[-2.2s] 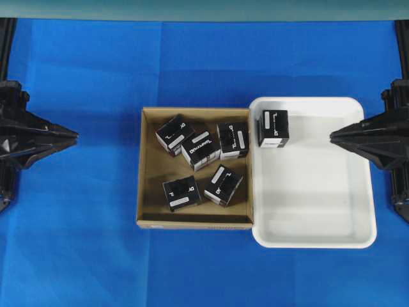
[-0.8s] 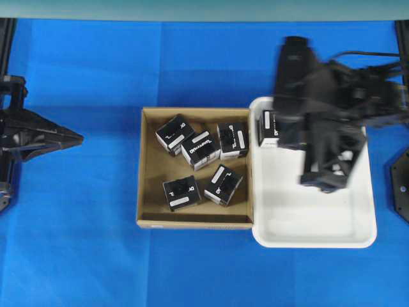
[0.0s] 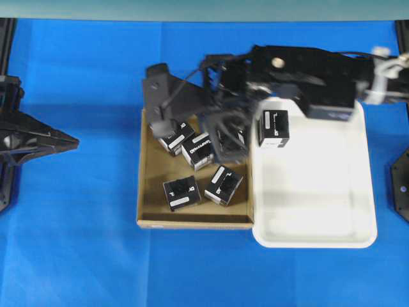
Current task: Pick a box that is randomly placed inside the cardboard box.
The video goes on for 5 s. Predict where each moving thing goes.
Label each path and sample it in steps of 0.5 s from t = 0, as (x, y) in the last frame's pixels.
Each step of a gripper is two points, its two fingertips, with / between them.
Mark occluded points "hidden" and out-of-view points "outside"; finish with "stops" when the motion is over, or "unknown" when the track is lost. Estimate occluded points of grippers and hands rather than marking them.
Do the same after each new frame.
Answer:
left gripper: (79, 141)/(77, 147) (79, 141)/(77, 147) (76, 140)/(75, 146) (74, 139)/(72, 146) (72, 138)/(71, 145) (71, 136)/(70, 142) (69, 133)/(68, 140) stops
right gripper: (221, 134)/(226, 157) (186, 132)/(198, 157) (179, 130)/(188, 158) (173, 128)/(179, 159) (169, 126)/(175, 158) (170, 125)/(180, 157) (170, 126)/(184, 160) (169, 126)/(187, 159) (169, 126)/(187, 159) (163, 124)/(179, 154) (162, 121)/(175, 151)

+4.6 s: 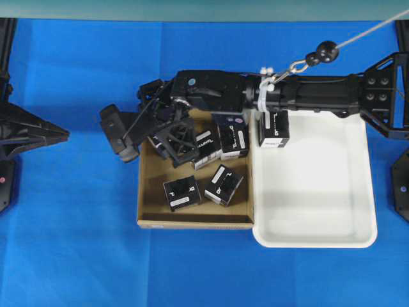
small black box with white label: (168, 136) (168, 134) (177, 117) (198, 102) (275, 99) (316, 106) (321, 117) (319, 125) (315, 129) (313, 128) (313, 126)
right gripper: (162, 123)/(177, 153) (162, 120)/(174, 151) (172, 101)/(183, 135) (195, 84)/(205, 120) (273, 81)/(280, 118) (315, 89)/(318, 123) (321, 102)/(323, 132) (319, 111)/(320, 139) (316, 115)/(316, 143) (313, 115)/(313, 143) (313, 107)/(309, 146)

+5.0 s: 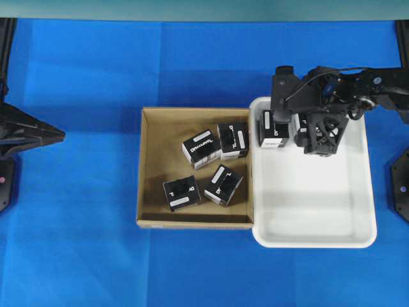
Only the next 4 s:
left gripper: (65, 134)/(64, 140) (62, 137)/(61, 143) (59, 140)/(58, 146) (57, 141)/(56, 148) (55, 139)/(54, 146) (54, 137)/(53, 144) (54, 136)/(52, 142) (55, 135)/(54, 142) (56, 134)/(55, 141)
right gripper: (313, 107)/(309, 146) (314, 88)/(309, 132) (316, 70)/(309, 117) (321, 58)/(314, 109) (333, 59)/(326, 111) (345, 59)/(338, 112) (351, 60)/(344, 114) (350, 61)/(343, 114) (348, 61)/(341, 115)

